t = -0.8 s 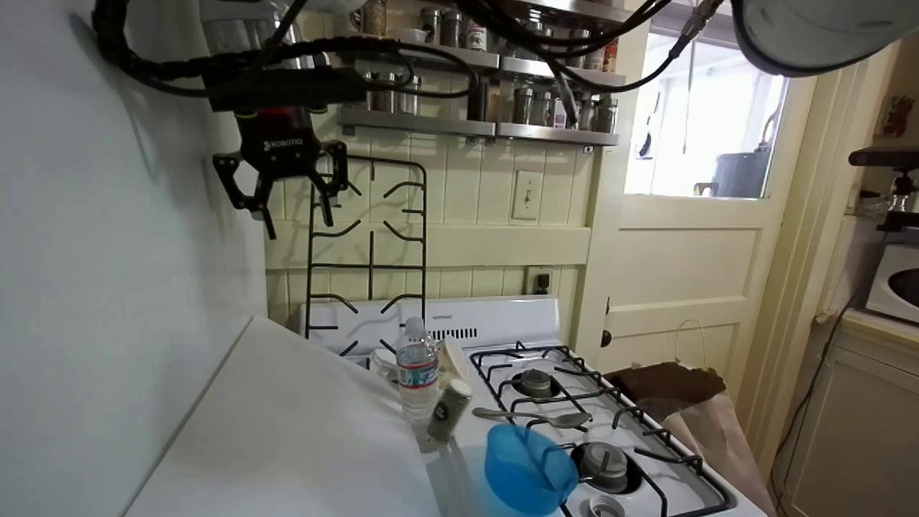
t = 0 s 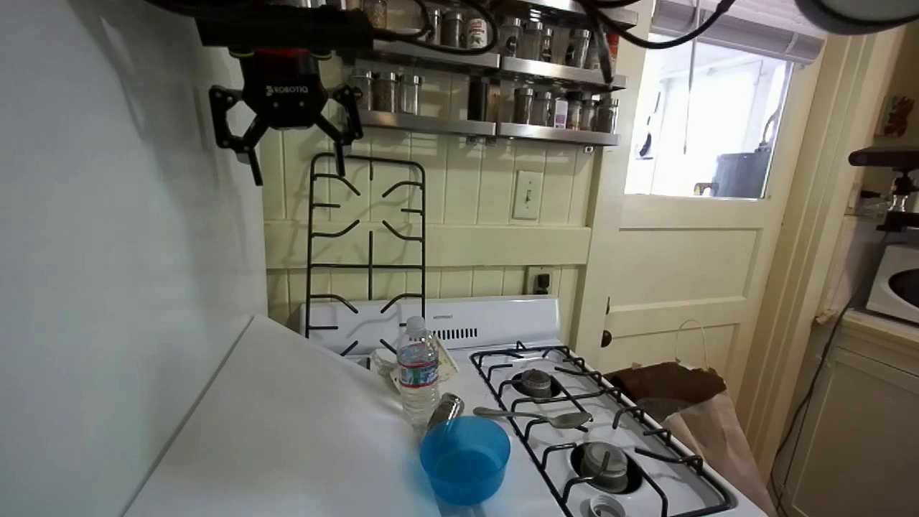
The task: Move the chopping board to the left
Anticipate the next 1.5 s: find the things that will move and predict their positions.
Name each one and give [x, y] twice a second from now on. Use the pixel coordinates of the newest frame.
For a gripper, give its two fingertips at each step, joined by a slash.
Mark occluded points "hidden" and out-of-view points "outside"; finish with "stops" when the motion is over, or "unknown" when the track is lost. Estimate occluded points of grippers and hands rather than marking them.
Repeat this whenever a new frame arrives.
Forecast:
gripper: [339, 175]/[265, 183] [349, 170]/[274, 176] [349, 171]/[274, 177] [375, 173]/[303, 187]

